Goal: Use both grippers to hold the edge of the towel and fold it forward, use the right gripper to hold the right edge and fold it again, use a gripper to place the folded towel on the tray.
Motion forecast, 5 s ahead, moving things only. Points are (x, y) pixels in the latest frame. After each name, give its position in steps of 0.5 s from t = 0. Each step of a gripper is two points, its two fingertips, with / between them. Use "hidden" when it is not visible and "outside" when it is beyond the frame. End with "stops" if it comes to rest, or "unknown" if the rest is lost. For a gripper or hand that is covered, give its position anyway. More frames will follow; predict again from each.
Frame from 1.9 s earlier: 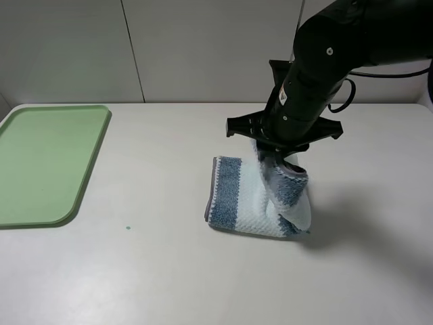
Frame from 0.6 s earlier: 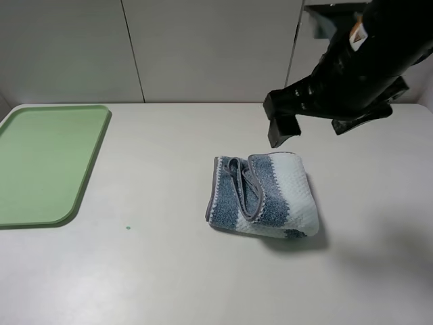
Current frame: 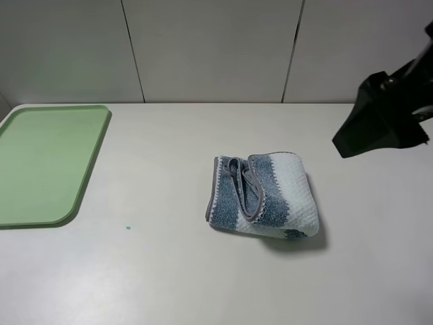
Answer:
right gripper: (339, 151)/(425, 140) (421, 235)/(432, 230) outside outside outside outside outside outside outside outside outside
left gripper: outside outside outside outside outside outside outside outside outside (101, 137)/(43, 137) (170, 147)/(113, 147)

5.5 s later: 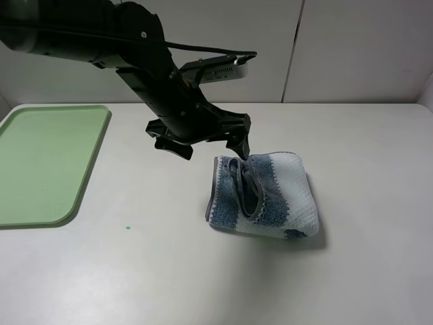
blue and white striped towel: (262, 196) (262, 196) (262, 196) (264, 196) (267, 195) (267, 194) (262, 193) (234, 184) (205, 175) (159, 161) (114, 153)
left gripper: (245, 159)/(189, 158) (257, 173)/(203, 173) (256, 187)/(205, 187) (254, 195)/(214, 194) (248, 198)/(226, 197) (242, 195)/(233, 195) (238, 192)/(230, 192) (219, 173)/(210, 173) (198, 155)/(189, 155) (153, 141)/(145, 141) (108, 136)/(99, 136)

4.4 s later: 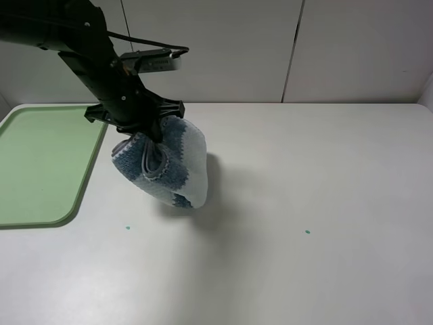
blue and white striped towel: (164, 162) (119, 155) (81, 144) (53, 146) (35, 156) (29, 162) stops
left gripper: (159, 142)/(150, 142) (113, 137)/(104, 137) (74, 128)/(65, 128) (39, 134)/(30, 135) (26, 137)/(7, 140) (26, 141)/(0, 145) (17, 137)/(0, 141) outside outside outside outside

